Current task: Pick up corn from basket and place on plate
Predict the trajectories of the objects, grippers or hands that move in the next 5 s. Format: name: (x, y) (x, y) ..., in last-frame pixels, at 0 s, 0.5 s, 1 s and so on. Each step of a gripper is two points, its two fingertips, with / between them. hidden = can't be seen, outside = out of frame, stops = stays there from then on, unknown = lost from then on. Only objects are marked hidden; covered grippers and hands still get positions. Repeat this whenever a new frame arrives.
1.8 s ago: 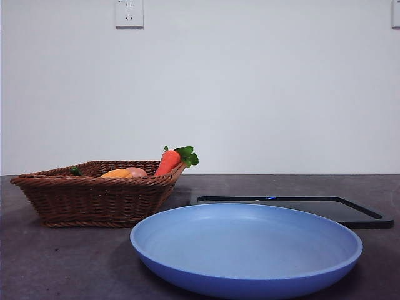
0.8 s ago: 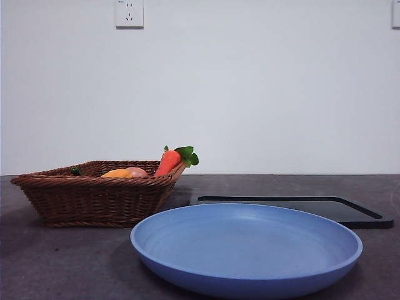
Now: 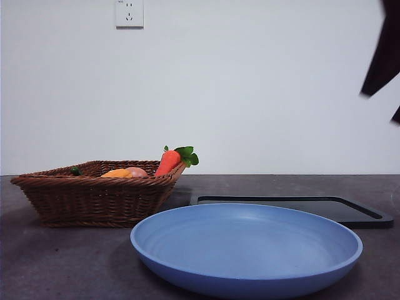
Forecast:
blue plate: (246, 250) (246, 250) (246, 252) (270, 195) (292, 34) (298, 30) (281, 81) (254, 138) (243, 147) (244, 148) (255, 154)
orange-yellow corn cob: (116, 179) (116, 179) (116, 179) (116, 179) (116, 179) (116, 179) (135, 109) (182, 74) (224, 134) (226, 136) (253, 141)
left gripper: outside outside outside (2, 69)/(46, 32) (79, 141)/(126, 134) (94, 175)/(127, 172) (124, 125)/(153, 116) (172, 91)/(207, 81) (210, 140)/(254, 139) (213, 128)/(256, 120) (204, 63)/(243, 41)
right gripper: (364, 96)/(392, 122) (314, 208)/(343, 226) (316, 236)/(326, 237) (334, 170)/(342, 171) (361, 30)/(369, 33) (367, 24)/(375, 27) (346, 71)/(353, 73) (315, 127)/(321, 128) (305, 138)/(311, 139) (307, 139)/(313, 141) (319, 147)/(324, 148)

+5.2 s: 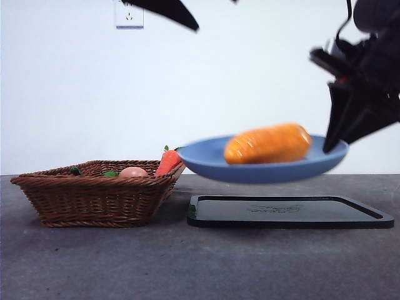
blue plate: (262, 159) (266, 188) (267, 199) stops
orange-yellow corn cob: (268, 146) (270, 178) (271, 192) stops
right gripper: (326, 152)/(331, 152) (323, 184)/(328, 185) (321, 188)/(330, 192) (321, 154)/(345, 165) outside outside outside outside outside outside outside

